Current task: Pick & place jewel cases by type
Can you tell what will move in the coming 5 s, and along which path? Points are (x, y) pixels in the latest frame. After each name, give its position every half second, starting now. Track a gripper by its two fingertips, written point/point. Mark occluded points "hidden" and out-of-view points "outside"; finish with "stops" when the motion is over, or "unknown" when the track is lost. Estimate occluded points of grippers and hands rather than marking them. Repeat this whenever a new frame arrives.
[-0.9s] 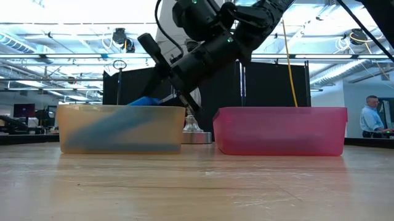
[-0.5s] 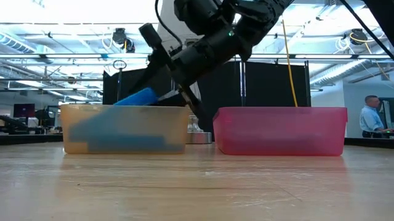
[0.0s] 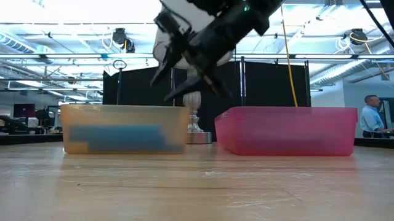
left gripper: outside outside outside outside outside outside (73, 35)/(72, 36) (74, 41)/(73, 42) (75, 44)/(73, 45) (75, 41)/(74, 42) (76, 41)/(75, 42)
right gripper: (151, 85)/(164, 100) (175, 13)/(179, 24) outside outside (290, 9)/(290, 11) (294, 23)/(294, 25) (299, 42)/(299, 43) stops

